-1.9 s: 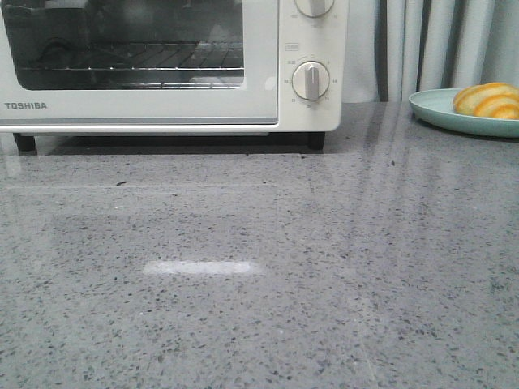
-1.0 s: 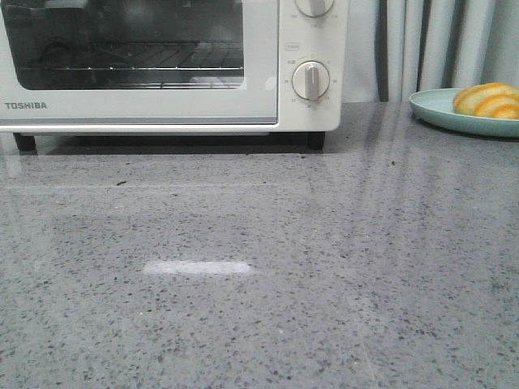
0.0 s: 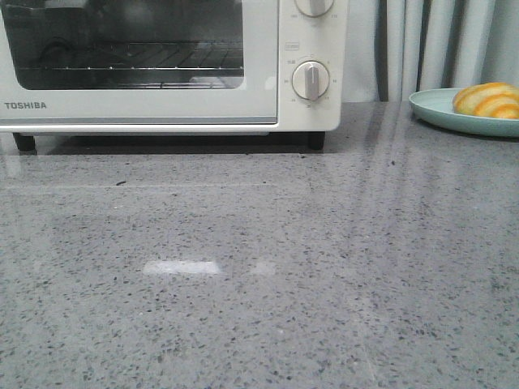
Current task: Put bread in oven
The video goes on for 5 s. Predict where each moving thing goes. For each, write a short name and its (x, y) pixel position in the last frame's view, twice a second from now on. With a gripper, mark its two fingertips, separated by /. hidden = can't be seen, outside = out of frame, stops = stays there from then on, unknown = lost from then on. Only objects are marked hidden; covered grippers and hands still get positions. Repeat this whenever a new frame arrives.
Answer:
oven door with glass window: (138, 60) (138, 60) (138, 60) (138, 60) (138, 60) (138, 60) (138, 60) (138, 61) (137, 97) (137, 137) (136, 160)

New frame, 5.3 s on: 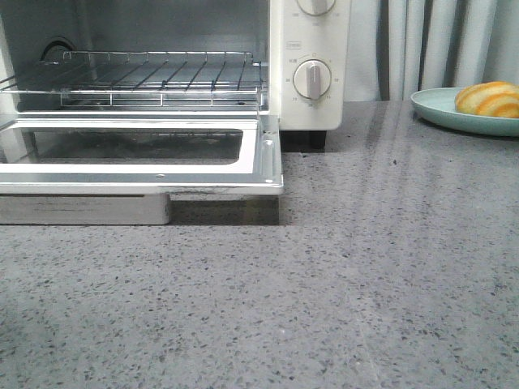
golden croissant: (488, 100) (488, 100) (487, 100) (475, 76) hidden (84, 19) (151, 48) (153, 54) stops
black gripper: outside (485, 98)/(495, 88) (490, 118)/(491, 100) (478, 83)/(480, 68) outside outside (187, 67)/(138, 46) (221, 44)/(133, 41) outside outside outside

